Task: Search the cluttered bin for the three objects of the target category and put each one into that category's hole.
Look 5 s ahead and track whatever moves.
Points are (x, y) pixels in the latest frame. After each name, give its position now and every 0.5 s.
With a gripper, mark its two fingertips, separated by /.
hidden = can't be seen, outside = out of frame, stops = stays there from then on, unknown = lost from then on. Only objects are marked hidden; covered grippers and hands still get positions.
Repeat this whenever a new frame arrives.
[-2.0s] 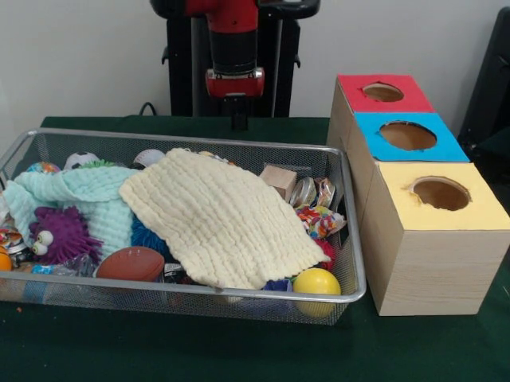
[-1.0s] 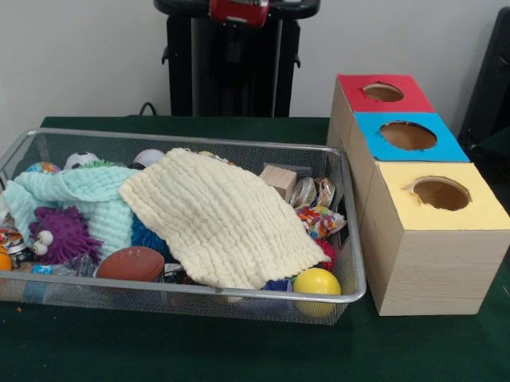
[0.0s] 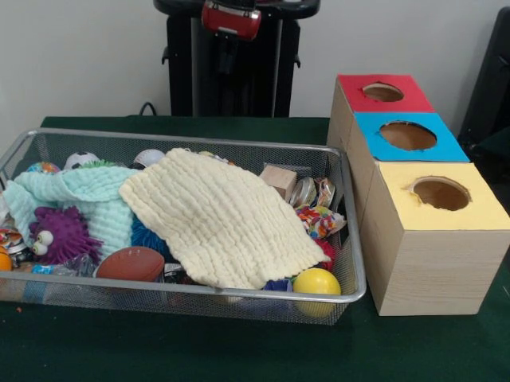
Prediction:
gripper: (221, 71)/(221, 71) (217, 89)/(217, 89) (223, 105)/(223, 105) (220, 120)/(220, 120) (217, 132)/(217, 132) (214, 137)/(214, 137) (214, 138)/(214, 138) (209, 145)/(209, 145) (217, 146)/(217, 146) (234, 124)/(234, 124) (240, 96)/(240, 96)

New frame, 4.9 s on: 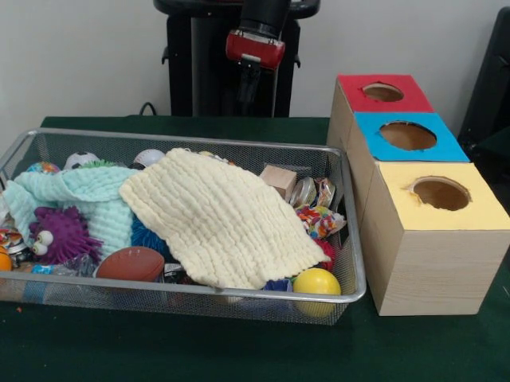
gripper: (243, 102)/(243, 102) (244, 80)/(244, 80) (254, 73)/(254, 73) (275, 79)/(275, 79) (264, 83)/(264, 83) (259, 95)/(259, 95) (258, 110)/(258, 110) (264, 123)/(264, 123) (264, 130)/(264, 130) (268, 132)/(268, 132) (251, 128)/(251, 128)

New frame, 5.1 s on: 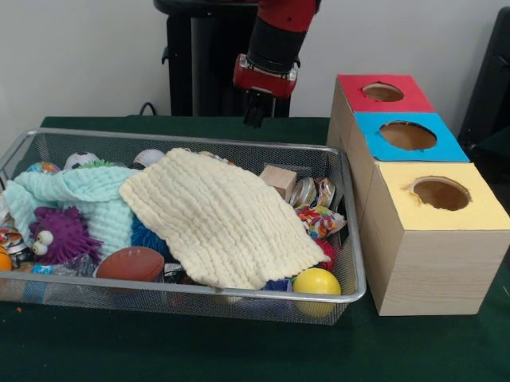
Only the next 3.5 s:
gripper: (250, 126)/(250, 126) (245, 112)/(245, 112) (231, 114)/(231, 114) (218, 129)/(218, 129) (211, 143)/(211, 143) (207, 146)/(207, 146) (203, 144)/(203, 144) (193, 144)/(193, 144)

